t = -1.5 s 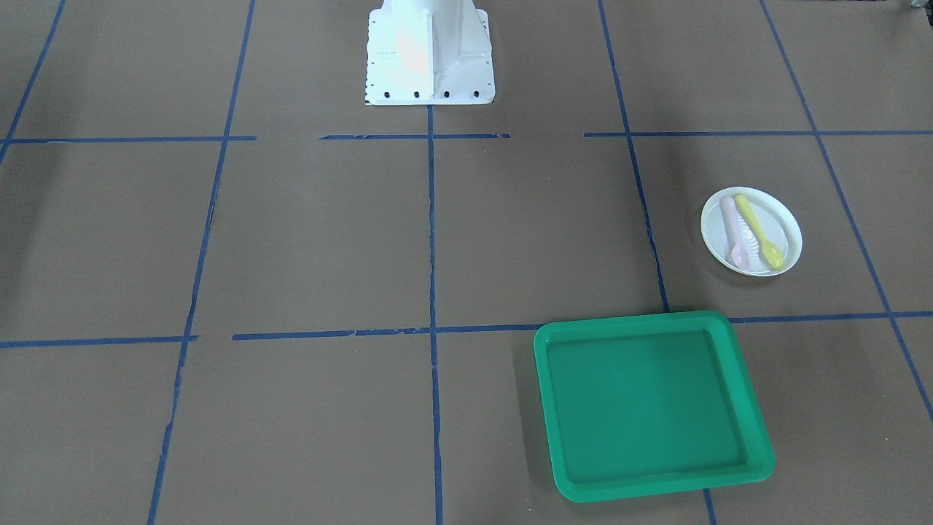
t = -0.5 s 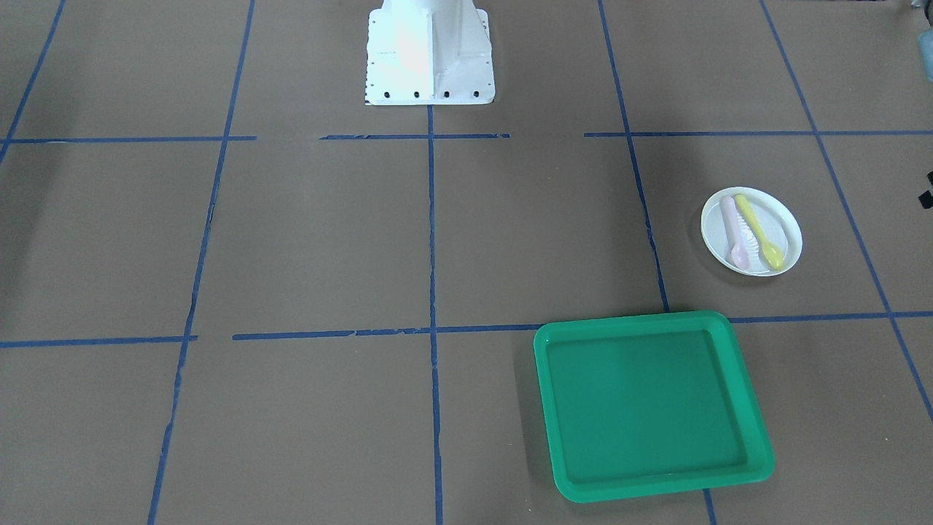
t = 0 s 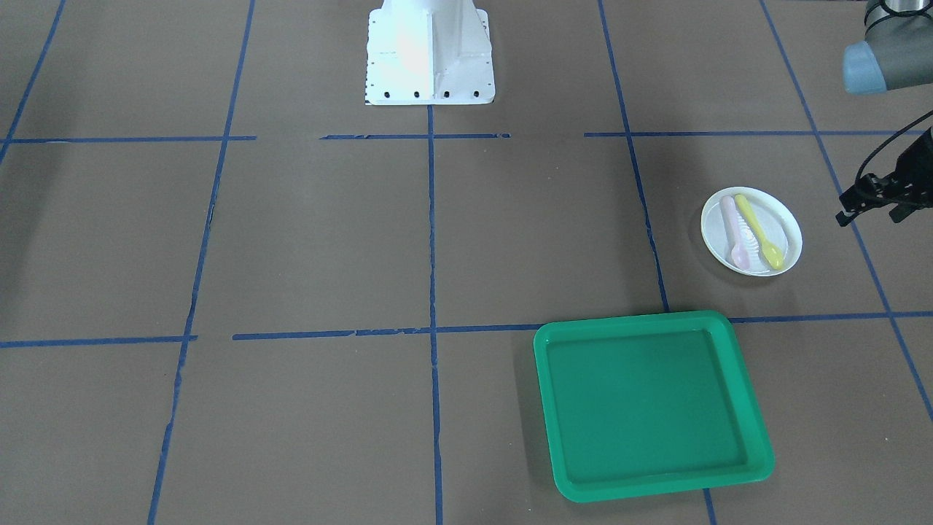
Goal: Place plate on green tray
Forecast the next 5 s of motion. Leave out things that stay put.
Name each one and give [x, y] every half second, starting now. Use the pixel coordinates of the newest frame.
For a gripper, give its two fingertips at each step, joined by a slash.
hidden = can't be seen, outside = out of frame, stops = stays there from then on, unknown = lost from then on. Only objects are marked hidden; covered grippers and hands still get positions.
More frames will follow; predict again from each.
white plate: [751, 230] [751, 230] [751, 230] [751, 229] [753, 226] [756, 224] [768, 226] [780, 229] [777, 261] [755, 329] [720, 362]
pink plastic spoon: [736, 233] [736, 233] [736, 233] [736, 232] [736, 227] [738, 224] [748, 227] [758, 231] [754, 264] [730, 333] [697, 367]
yellow plastic spoon: [760, 233] [760, 233] [760, 233] [760, 233] [760, 230] [762, 228] [775, 231] [788, 233] [787, 265] [765, 332] [730, 363]
robot's left gripper: [889, 223]/[839, 225] [840, 226]/[795, 227] [814, 223]/[771, 224] [803, 226]/[772, 226] [792, 228]/[781, 228] [799, 226]/[797, 225] [829, 212]/[828, 212] [834, 203]/[833, 202] [830, 251]/[829, 251] [810, 315]/[809, 315] [766, 357]/[765, 357]

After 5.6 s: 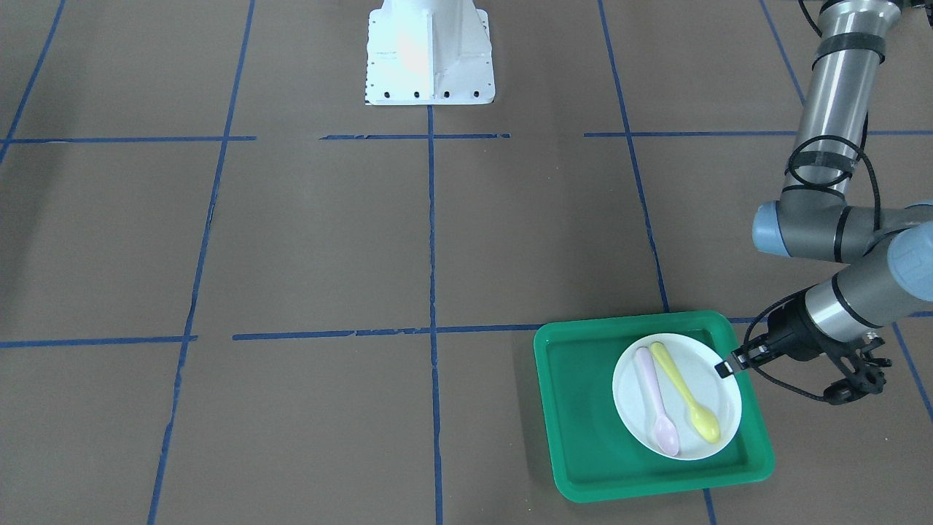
white plate: [676, 397] [664, 395] [652, 394] stops
pink plastic spoon: [657, 404] [646, 403] [635, 402] stops
yellow plastic spoon: [687, 395] [675, 394] [663, 393] stops
robot's left gripper: [718, 375]/[716, 375] [689, 372]/[688, 372] [690, 370]/[683, 372] [726, 368]/[694, 378] [788, 340]/[742, 342] [912, 290]/[849, 280] outside outside outside outside outside

